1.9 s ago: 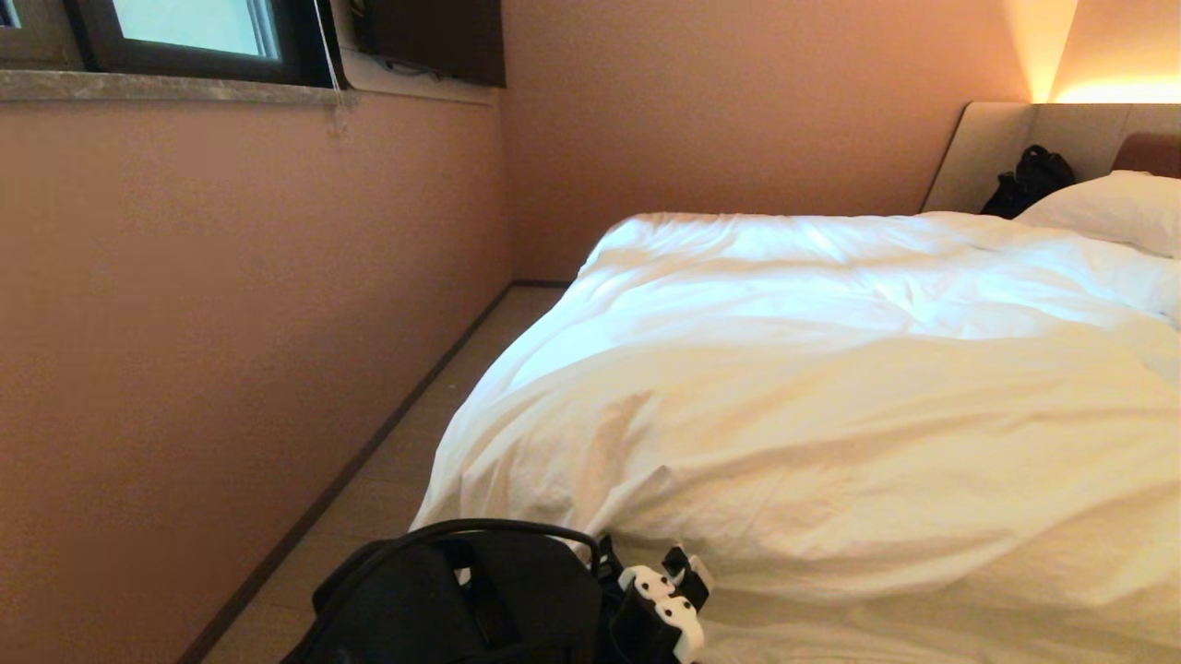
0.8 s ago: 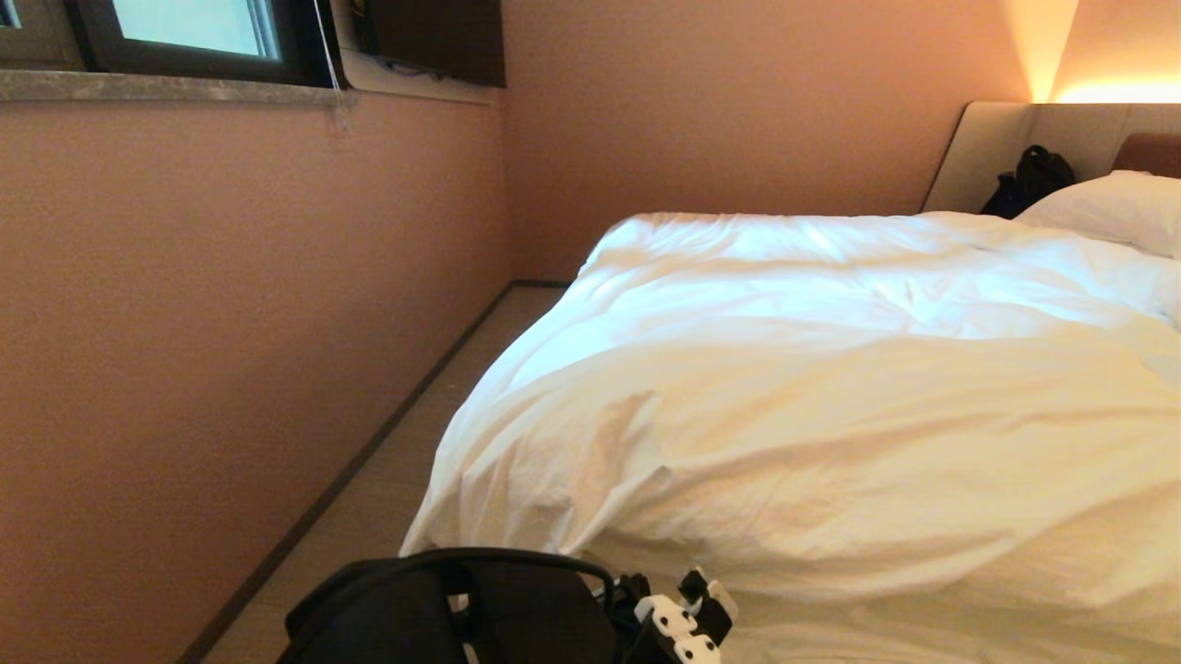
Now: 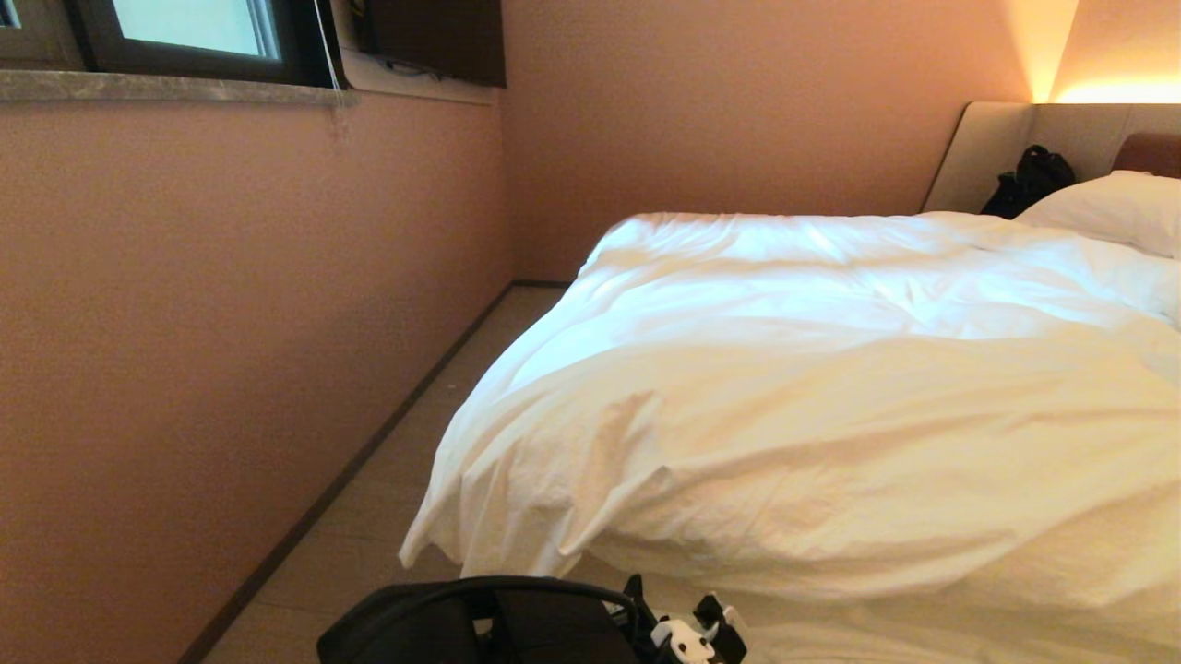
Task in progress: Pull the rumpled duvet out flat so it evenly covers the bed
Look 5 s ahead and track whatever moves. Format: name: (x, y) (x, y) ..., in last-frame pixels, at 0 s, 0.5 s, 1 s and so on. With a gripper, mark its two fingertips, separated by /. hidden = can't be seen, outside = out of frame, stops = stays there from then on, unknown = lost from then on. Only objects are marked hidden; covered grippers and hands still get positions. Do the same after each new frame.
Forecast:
robot's left gripper: (629, 571)/(657, 610) (618, 541)/(657, 592) (593, 507)/(641, 561) (581, 490)/(629, 540) (586, 499)/(633, 550) (594, 510)/(625, 543) (609, 526)/(610, 528) (626, 543)/(628, 544) (658, 600)/(660, 602) (653, 649)/(655, 652) outside

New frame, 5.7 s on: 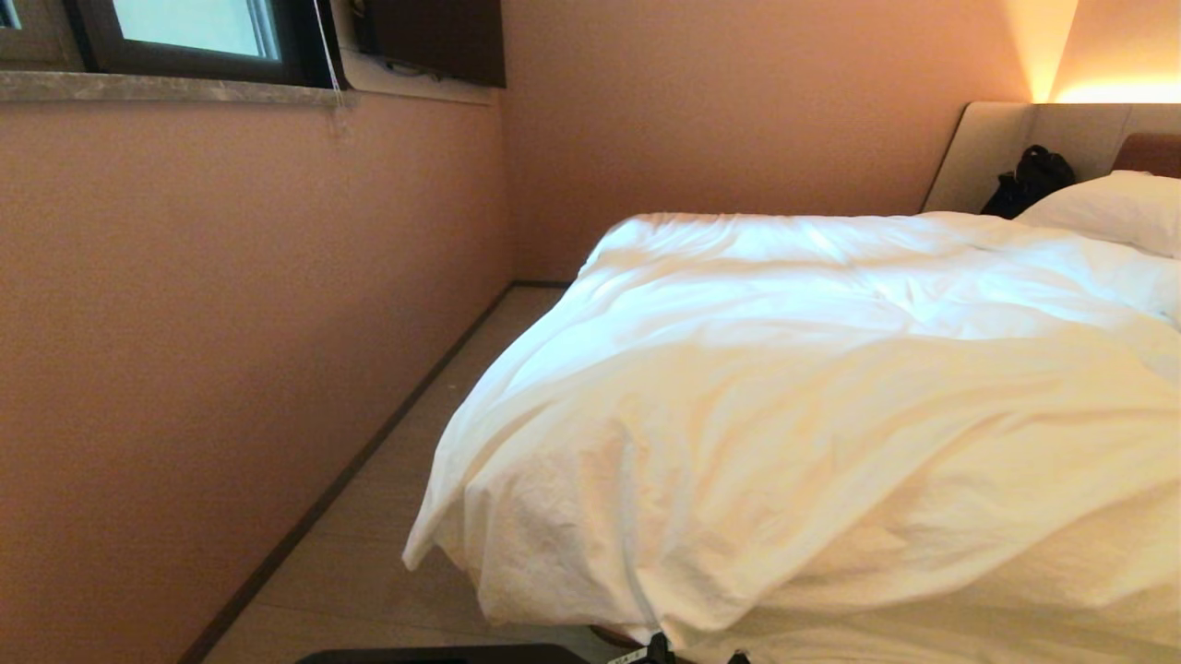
robot's left gripper: (665, 640)/(666, 643) (638, 586)/(654, 606) (626, 566)/(667, 615) (612, 526)/(665, 585) (623, 509)/(691, 574) (639, 484)/(730, 538) (580, 424)/(670, 438) (534, 367)/(576, 366) (454, 366)/(457, 365) (321, 399)/(324, 399) (168, 509)/(172, 509)

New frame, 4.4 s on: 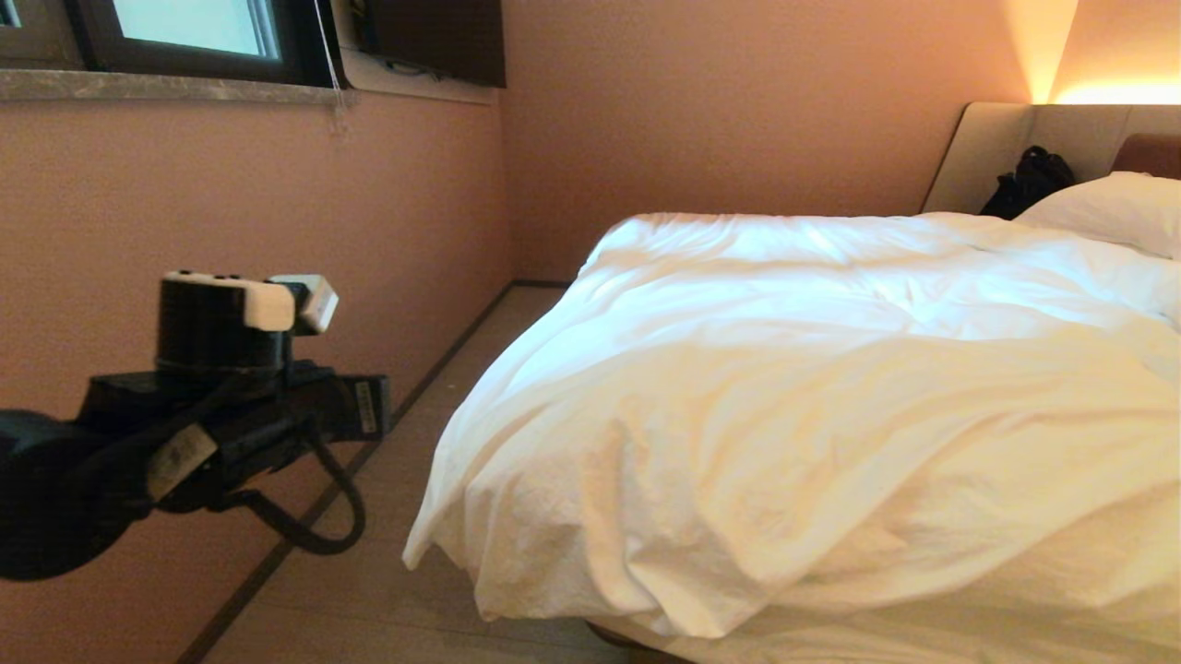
robot's left gripper: (350, 386)/(353, 385) (200, 489)/(204, 489) (37, 597)/(42, 597) outside outside outside outside outside outside outside outside

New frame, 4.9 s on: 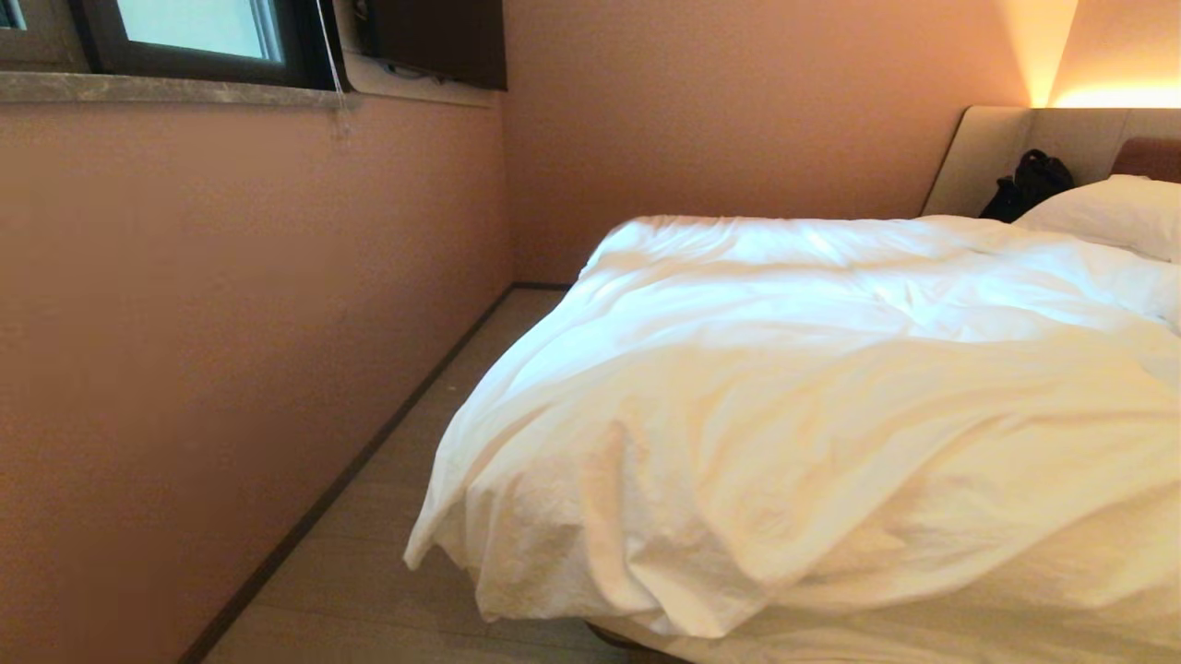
white duvet: (808, 409) (808, 409) (808, 409) (808, 409) (808, 409) (808, 409) (808, 409) (808, 409) (822, 411) (848, 415) (883, 419)

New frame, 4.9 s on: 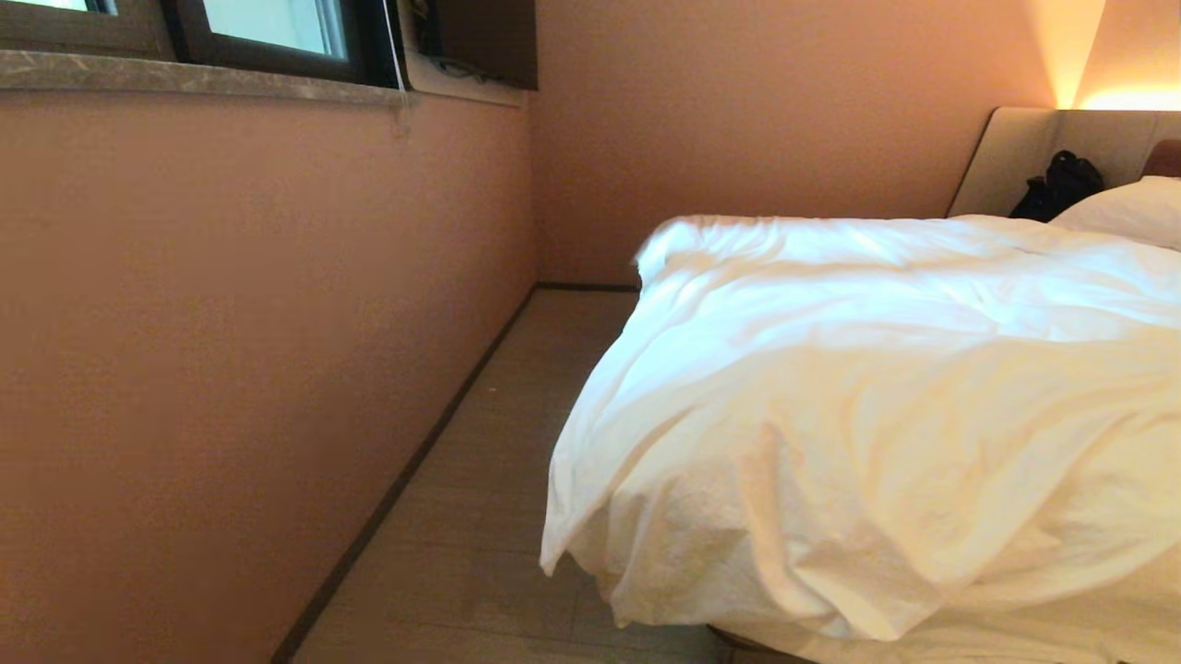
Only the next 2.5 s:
white duvet: (882, 419) (891, 419) (888, 398) (885, 380) (882, 370) (880, 363)

